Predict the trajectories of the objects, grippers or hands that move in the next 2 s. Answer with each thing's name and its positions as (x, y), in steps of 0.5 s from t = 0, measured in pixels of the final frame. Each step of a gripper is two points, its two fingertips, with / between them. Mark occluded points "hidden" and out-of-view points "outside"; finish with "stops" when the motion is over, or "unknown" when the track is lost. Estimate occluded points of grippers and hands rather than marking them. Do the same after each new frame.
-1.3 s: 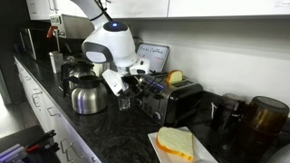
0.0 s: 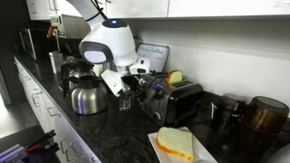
small clear glass shaker: (125, 100) (125, 100) (126, 99) (127, 101) (125, 110)
gripper: (142, 101)/(133, 91) (142, 101)/(133, 91) (146, 106)/(137, 96) (147, 116)/(138, 104) (147, 116)/(138, 104)

